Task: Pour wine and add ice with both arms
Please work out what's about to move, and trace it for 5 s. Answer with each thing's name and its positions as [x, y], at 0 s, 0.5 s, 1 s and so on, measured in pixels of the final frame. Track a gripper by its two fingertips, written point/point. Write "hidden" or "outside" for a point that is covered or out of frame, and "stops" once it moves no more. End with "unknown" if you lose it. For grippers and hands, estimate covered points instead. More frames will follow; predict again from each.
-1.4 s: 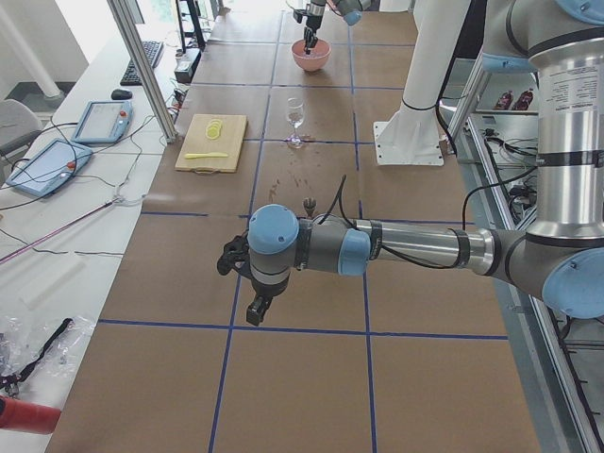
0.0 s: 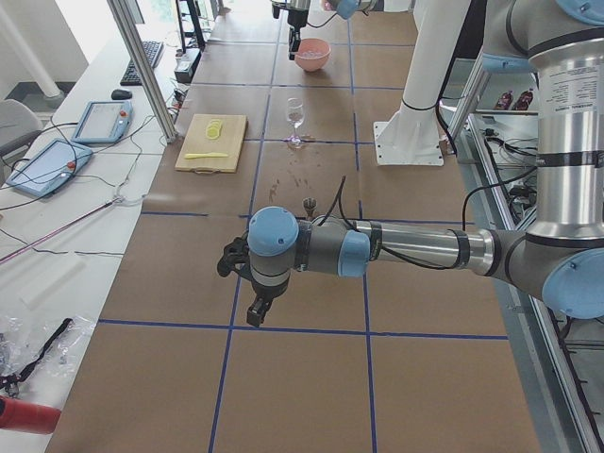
clear ice cube: [292, 59] [293, 77] [294, 91] [295, 103] [295, 116] stops
robot's left gripper: [260, 320]/[278, 288] [260, 320]/[278, 289] [260, 320]/[278, 289] [260, 320]/[278, 288] [260, 320]/[278, 289] [260, 321]/[278, 289] [264, 325]/[281, 293] [274, 330]/[289, 297] stops
robot's right gripper: [293, 60]/[292, 57] [294, 79]/[294, 76] [295, 96]/[294, 92] [295, 102]/[295, 98] [298, 105]/[297, 96] [294, 95]/[294, 83] [283, 68]/[281, 56] [281, 36]/[276, 26] [296, 15]/[290, 7] [311, 9]/[308, 1] [314, 9]/[313, 1]

